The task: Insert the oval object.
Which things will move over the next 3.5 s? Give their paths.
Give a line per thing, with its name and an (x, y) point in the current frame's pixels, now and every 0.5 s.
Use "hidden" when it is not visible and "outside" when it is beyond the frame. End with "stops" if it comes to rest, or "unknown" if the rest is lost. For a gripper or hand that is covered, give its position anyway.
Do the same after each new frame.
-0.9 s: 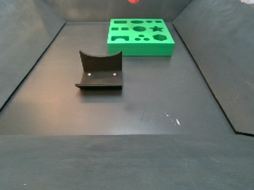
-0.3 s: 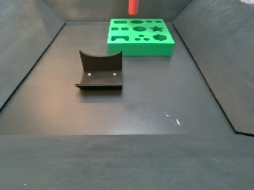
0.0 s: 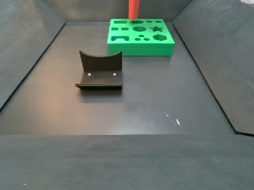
red oval peg: (134, 9) (135, 10) (137, 11) (139, 11) (141, 11) (140, 11) (139, 11) (138, 11)

